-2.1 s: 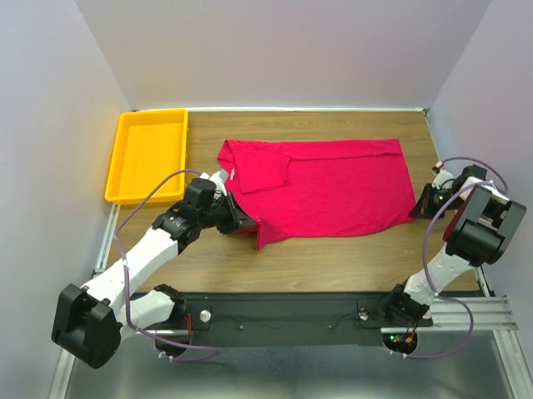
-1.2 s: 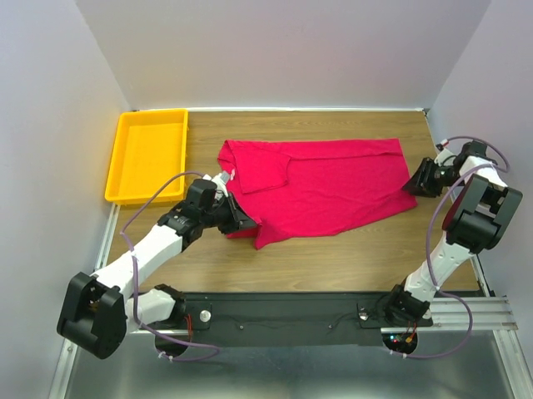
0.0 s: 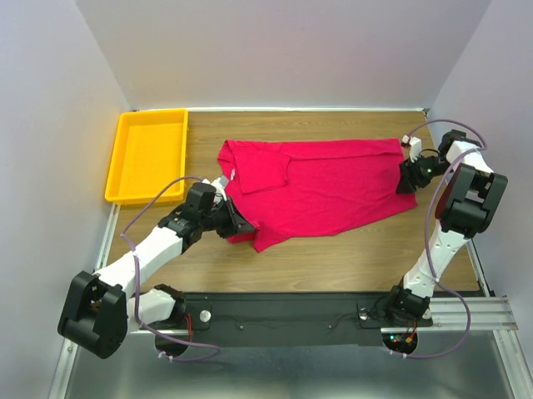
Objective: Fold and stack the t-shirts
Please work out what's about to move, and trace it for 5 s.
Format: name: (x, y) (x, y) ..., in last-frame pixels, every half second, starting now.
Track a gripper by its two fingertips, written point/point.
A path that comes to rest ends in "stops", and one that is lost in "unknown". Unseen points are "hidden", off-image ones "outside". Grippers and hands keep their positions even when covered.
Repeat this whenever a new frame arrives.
robot's left gripper: (253, 228)/(253, 228) (253, 230)/(253, 230) (249, 229)/(249, 229) (241, 222)/(241, 222) (228, 223)/(228, 223) (227, 215)/(227, 215) (232, 203)/(232, 203) (234, 194)/(234, 194) (234, 183)/(234, 183) (236, 176)/(236, 176) (238, 170)/(238, 170)
robot's right gripper: (396, 192)/(404, 187) (398, 191)/(399, 191) (402, 187)/(402, 187) (419, 195)/(419, 195) (422, 205)/(422, 205) (423, 207)/(423, 207) (422, 199)/(422, 199) (422, 194)/(422, 194) (420, 191)/(420, 191) (415, 189)/(415, 189) (415, 183)/(415, 183)

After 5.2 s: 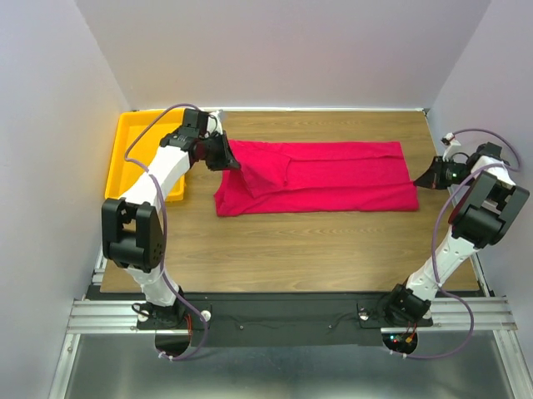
robot's left gripper: (239, 167)/(239, 167) (239, 169)/(239, 169) (239, 167)/(239, 167) (240, 167)/(240, 167) (240, 166)/(240, 166) (241, 158)/(241, 158) stops

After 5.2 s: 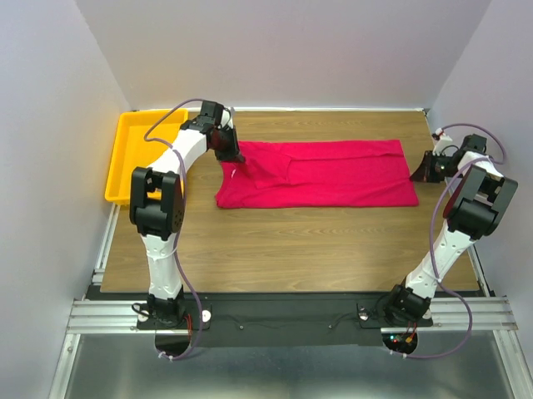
robot's left gripper: (243, 161)/(243, 161) (243, 160)/(243, 160) (242, 154)/(244, 154) (243, 150)/(248, 148) (249, 186)/(255, 184) (254, 186)/(259, 184) (254, 185)/(259, 183) (259, 180)/(259, 180) (267, 160)/(267, 160) (275, 160)/(276, 160) (274, 148)/(279, 145)
robot's right gripper: (411, 179)/(411, 179) (413, 174)/(416, 175) (411, 171)/(415, 171) (397, 187)/(402, 187) (388, 195)/(392, 195) stops

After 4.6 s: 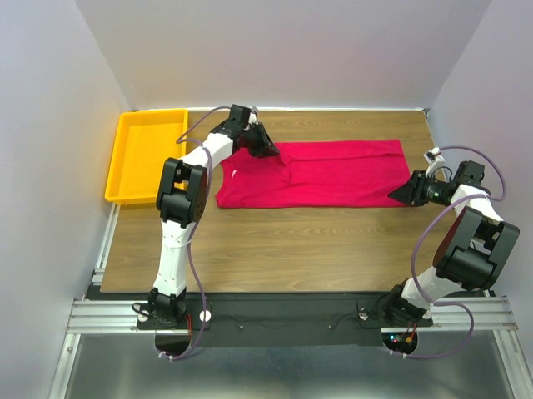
red t-shirt: (316, 175) (316, 175) (316, 175) (316, 175) (316, 175) (316, 175) (315, 174) (315, 174) (315, 174) (318, 179) (322, 186)
robot's left gripper: (277, 155)/(279, 153) (256, 148)/(265, 145) (211, 193)/(226, 187) (213, 220)/(225, 211) (223, 215)/(233, 206) (224, 202)/(228, 198) (221, 199)/(225, 195) (221, 198)/(225, 195) (221, 197)/(224, 195) (222, 190)/(222, 190) (223, 180)/(225, 179)
robot's right gripper: (388, 194)/(392, 194) (389, 194)/(393, 194) (398, 187)/(405, 186) (413, 188)/(422, 189) (409, 196)/(418, 197) (406, 199)/(415, 200) (405, 201)/(415, 202) (405, 199)/(415, 202) (410, 202)/(412, 203) (413, 220)/(413, 220) (415, 239)/(424, 239)

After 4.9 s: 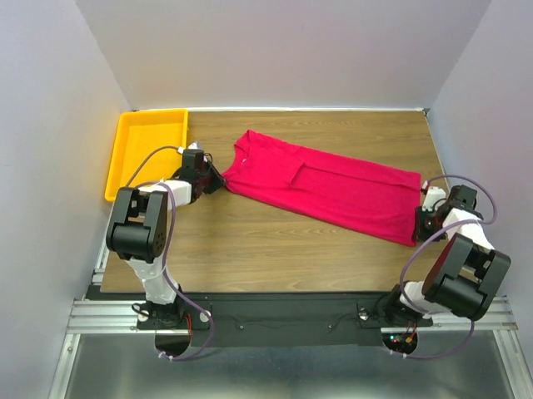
robot's left gripper: (224, 182)/(225, 181) (208, 159)/(220, 153) (187, 174)/(208, 167) (193, 186)/(213, 178) (202, 189)/(219, 182) (224, 134)/(237, 130) (225, 145)/(237, 142) (233, 192)/(244, 186) (229, 192)/(238, 184) (221, 189)/(227, 183) (221, 175)/(221, 174)
robot's right gripper: (415, 239)/(419, 239) (410, 183)/(426, 181) (305, 136)/(319, 130) (289, 140)/(303, 136) (291, 142)/(303, 139) (357, 135)/(370, 133) (398, 172)/(413, 173) (398, 167)/(414, 166) (390, 179)/(405, 178) stops

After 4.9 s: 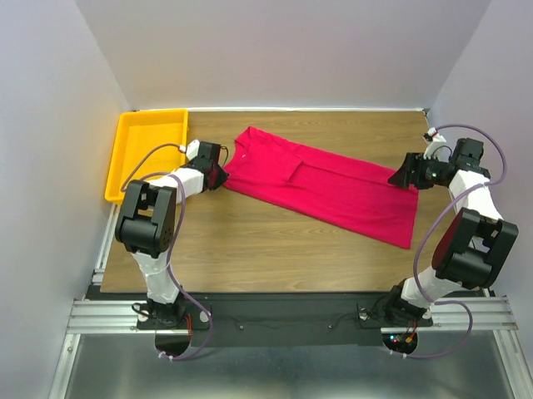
red t-shirt: (321, 185) (313, 180) (308, 179) (307, 179) (306, 179) (306, 179) (306, 179) (306, 183) (306, 192) (304, 207) (298, 217)
robot's left gripper: (221, 181)/(222, 180) (216, 156)/(216, 155) (211, 149)/(221, 144) (268, 182)/(279, 180) (316, 237)/(326, 231) (338, 244)/(345, 238) (340, 243)/(342, 241) (339, 239)/(342, 236) (341, 240)/(341, 240) (310, 279)/(310, 279) (268, 281)/(281, 275)
robot's right gripper: (389, 180)/(404, 180) (389, 180)/(403, 179) (388, 181)/(403, 180) (384, 195)/(398, 194) (386, 196)/(402, 195) (387, 195)/(403, 194) (389, 194)/(405, 193) (389, 194)/(406, 192) (389, 194)/(405, 193) (387, 193)/(403, 191) (345, 175)/(356, 172)

